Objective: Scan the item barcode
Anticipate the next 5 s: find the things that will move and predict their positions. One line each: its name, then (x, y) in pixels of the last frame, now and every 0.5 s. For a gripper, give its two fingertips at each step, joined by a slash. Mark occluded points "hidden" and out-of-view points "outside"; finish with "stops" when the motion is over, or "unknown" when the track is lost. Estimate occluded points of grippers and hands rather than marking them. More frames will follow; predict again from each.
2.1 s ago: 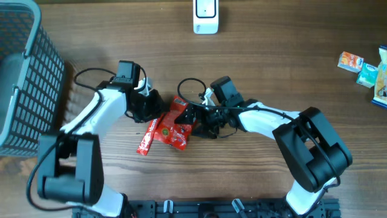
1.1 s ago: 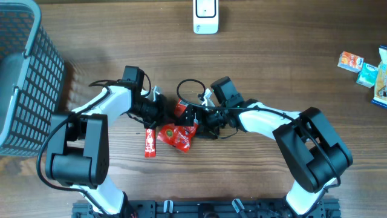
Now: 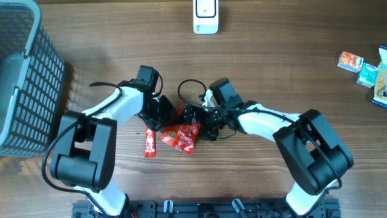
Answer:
red snack bag: (182, 128) (183, 130) (187, 124) (192, 117) (191, 88) (197, 75) (200, 71) (204, 66) (213, 54) (222, 28) (230, 5)
robot's left gripper: (175, 123)/(175, 123) (168, 132)/(168, 132) (167, 134)/(167, 134) (153, 111)/(155, 110) (122, 111)/(147, 90) stops
robot's right gripper: (175, 124)/(192, 136) (180, 134)/(189, 140) (190, 133)/(191, 133) (193, 120)/(194, 120) (191, 91)/(193, 90) (201, 80)/(203, 79) (202, 78)/(205, 77) (209, 74)/(211, 73) (220, 63)/(223, 62) (231, 31)/(234, 30) outside

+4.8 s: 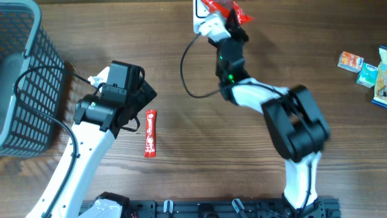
red snack bag: (227, 8) (233, 1) (233, 5) (285, 23) (337, 41) (379, 55) (378, 53) (374, 51) stops
teal tissue pack: (368, 75) (368, 75) (368, 75) hidden hidden hidden hidden (360, 81) hidden (360, 81) (360, 81)
robot's right gripper: (228, 11)/(231, 10) outside (235, 7)/(236, 5) outside outside (384, 50)/outside (371, 44)/outside (358, 44)/(378, 32) (299, 41)/(330, 44) (241, 54)/(259, 62) (206, 69)/(231, 74)

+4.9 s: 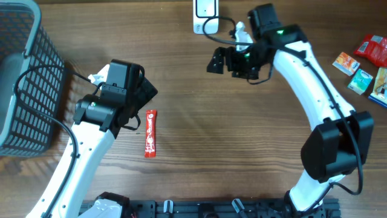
orange tissue pack: hidden (138, 97) hidden hidden hidden hidden (191, 105) stops
robot's left gripper: (122, 108)/(146, 87) (121, 101)/(142, 80) (131, 103)/(146, 90) (142, 95)/(143, 94) (179, 91)/(181, 91) (180, 109)/(201, 110) (131, 75)/(159, 63) (53, 124)/(75, 94) (55, 132)/(76, 100) stops
robot's right gripper: (208, 69)/(232, 74) (208, 67)/(233, 72) (209, 67)/(235, 72) (211, 67)/(237, 72) (222, 64)/(248, 69) (239, 65)/(265, 75) (210, 78)/(235, 80) (175, 109)/(200, 99) (180, 118)/(194, 108) (181, 111)/(188, 106) (182, 114)/(189, 109)

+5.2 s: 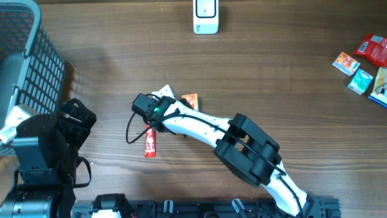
orange tissue pack: (191, 105) (200, 96) (211, 89) (206, 93) (197, 93) (197, 93) (197, 94) (201, 91) (207, 79) (214, 63) (220, 49)
robot's right gripper: (184, 113)/(188, 110) (189, 103)/(190, 103) (208, 92)/(209, 92) (210, 95)/(214, 96) (210, 90)/(226, 95) (196, 99)/(208, 102) (194, 92)/(204, 96) (202, 93)/(202, 94) (224, 69)/(224, 70) (226, 50)/(226, 51) (222, 51)/(222, 52)

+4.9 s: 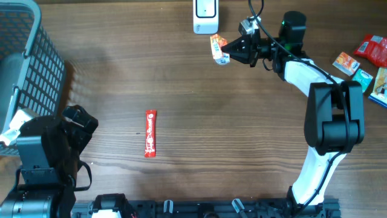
orange tissue pack: (220, 49) (220, 49) (220, 48) (220, 48) (219, 43) (225, 40) (236, 23) hidden hidden (354, 25) (363, 49)
robot's right gripper: (223, 51)/(222, 52) (222, 51)/(222, 51) (222, 50)/(222, 51) (222, 50)/(222, 51) (223, 40)/(223, 41) (232, 52)/(232, 53) (235, 12)/(236, 12) outside outside (331, 11)/(332, 10) (367, 52)/(368, 52)

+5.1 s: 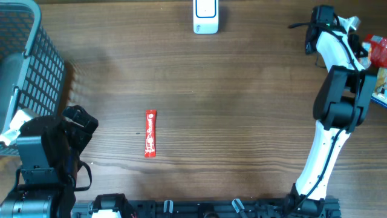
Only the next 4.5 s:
orange tissue pack: (365, 54) hidden (376, 73) stops
robot's right gripper: (367, 56)/(368, 56) (366, 73)/outside (354, 23)/outside (217, 39)/(240, 46) (148, 114)/(173, 114) (143, 139)/(165, 137) (140, 144)/(158, 140) (143, 143)/(159, 138) (174, 126)/(190, 125) (149, 129)/(168, 126)

